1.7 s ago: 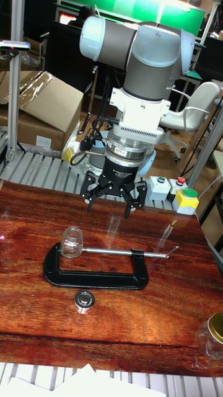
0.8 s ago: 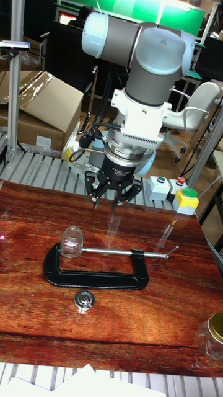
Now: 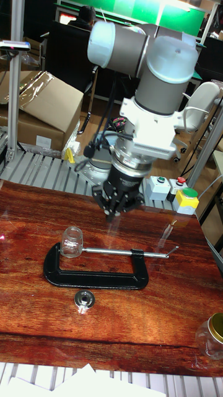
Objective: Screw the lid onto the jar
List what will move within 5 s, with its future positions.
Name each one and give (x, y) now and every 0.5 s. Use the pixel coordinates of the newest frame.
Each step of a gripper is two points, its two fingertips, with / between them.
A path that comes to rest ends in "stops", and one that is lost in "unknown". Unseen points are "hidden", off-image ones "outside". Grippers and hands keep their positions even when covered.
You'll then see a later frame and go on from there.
black two-finger gripper: (108, 222)/(110, 222) (114, 223)/(117, 224) (120, 224)/(123, 225) (123, 224)/(126, 224) (126, 222)/(130, 222) (124, 223)/(127, 224) (116, 234)/(119, 234) (104, 251)/(107, 251) (98, 258)/(101, 257) (99, 260)/(103, 259) (98, 265)/(107, 263)

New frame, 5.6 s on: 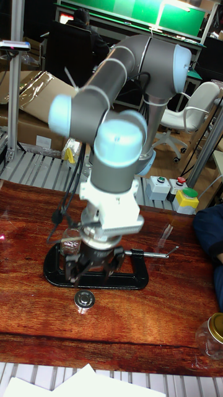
small silver metal lid: (85, 300) (85, 300) (85, 300) (85, 300) (84, 298) (84, 296) (86, 283) (86, 268) (83, 253) (81, 241) (78, 237)
black two-finger gripper: (76, 287)/(106, 280) (74, 294)/(103, 288) (72, 304)/(100, 298) (72, 306)/(98, 301) (73, 304)/(97, 299) (73, 302)/(96, 298) (75, 289)/(97, 284) (75, 274)/(97, 268) (73, 259)/(94, 252) (71, 246)/(92, 240) (68, 243)/(88, 237)

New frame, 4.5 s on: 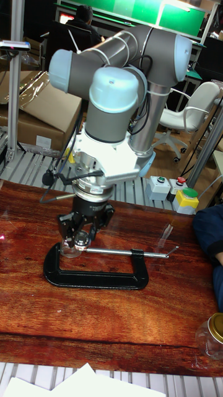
small silver metal lid: (81, 241) (78, 237) (75, 234) (77, 235) (77, 235) (77, 232) (76, 230) (75, 230) (73, 230) stops
black two-finger gripper: (71, 246)/(92, 240) (68, 243)/(88, 237) (66, 240)/(85, 234) (67, 241)/(87, 235) (67, 241)/(88, 235) (67, 238)/(87, 233) (66, 235)/(86, 231) (65, 235)/(85, 231) (63, 234)/(83, 231) (61, 234)/(81, 231) (62, 235)/(82, 232)

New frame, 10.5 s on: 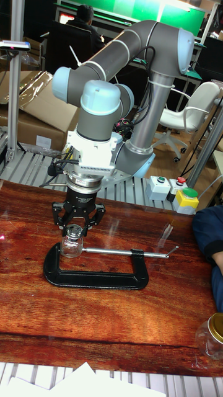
black two-finger gripper: (64, 236)/(85, 236) (64, 236)/(85, 236) (64, 237)/(85, 235) (64, 238)/(85, 236) (64, 238)/(85, 236) (64, 237)/(87, 235) (64, 236)/(87, 235) (64, 236)/(87, 234) (63, 235)/(87, 233) (74, 232)/(89, 230) (88, 229)/(92, 228)

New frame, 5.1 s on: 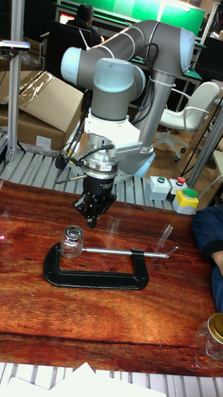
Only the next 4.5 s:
black two-finger gripper: (91, 228)/(93, 227) (71, 223)/(82, 216) (68, 226)/(79, 217) (70, 234)/(77, 222) (72, 238)/(76, 225) (72, 241)/(76, 227) (73, 242)/(76, 228) stops

